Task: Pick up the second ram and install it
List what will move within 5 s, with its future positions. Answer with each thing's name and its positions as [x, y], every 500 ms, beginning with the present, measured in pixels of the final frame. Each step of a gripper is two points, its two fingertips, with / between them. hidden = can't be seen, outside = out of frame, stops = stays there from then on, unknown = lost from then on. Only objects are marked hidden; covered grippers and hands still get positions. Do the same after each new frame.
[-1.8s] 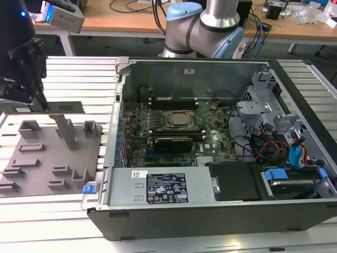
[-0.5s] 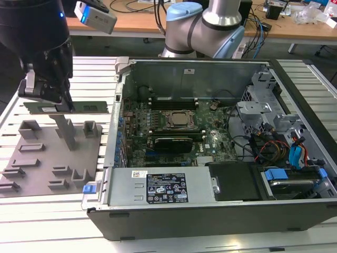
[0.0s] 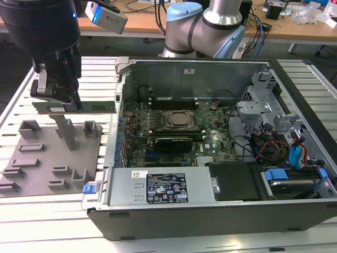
green RAM stick: [74, 108] [82, 107] [90, 107] [106, 106] [119, 105] [132, 105] [145, 103] [158, 103] [169, 102] [179, 101] [186, 100]
gripper: [77, 115]/[76, 117] [85, 115]/[85, 117] [92, 115]/[92, 116] [106, 114]/[105, 115] [119, 113]/[119, 114] [130, 112]/[130, 113] [146, 110]/[145, 111] [157, 108]/[156, 110] [168, 107]/[168, 109] [178, 106]/[178, 108] [185, 105]/[185, 106]

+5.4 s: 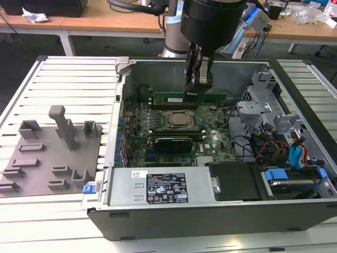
green RAM stick: [190, 99] [192, 97] [196, 94] [203, 92] [207, 92] [207, 93] stops
gripper: [186, 104]/[186, 106] [188, 102]/[188, 104] [193, 98]/[193, 100] [199, 96]/[199, 97] [203, 96]/[203, 97] [203, 97]/[203, 99] [203, 99]/[203, 101] [203, 101]/[203, 102] stops

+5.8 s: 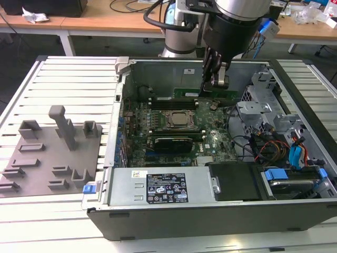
green RAM stick: [205, 94] [205, 96] [204, 98] [204, 99] [204, 100] [204, 102] [203, 104] [202, 106] [201, 108] [201, 109] [201, 111]
gripper: [201, 98]/[201, 99] [201, 99]/[201, 101] [201, 101]/[201, 103] [200, 102]/[200, 104] [200, 103]/[200, 105] [200, 105]/[200, 107] [199, 108]/[199, 109] [199, 109]/[199, 111] [198, 111]/[199, 113] stops

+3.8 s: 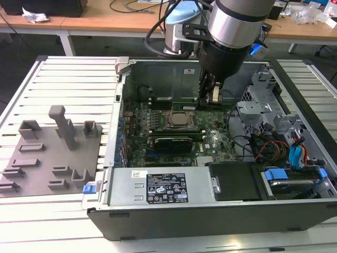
green RAM stick: [202, 107] [201, 109] [201, 110] [200, 112] [200, 113] [200, 113] [199, 111] [198, 112] [197, 113] stops
gripper: [199, 110]/[199, 112] [198, 112]/[198, 113] [198, 113]/[198, 115] [198, 115]/[198, 116] [198, 116]/[198, 117] [197, 117]/[197, 118] [196, 114]/[197, 115] [195, 115]/[195, 116] [195, 116]/[195, 118] stops

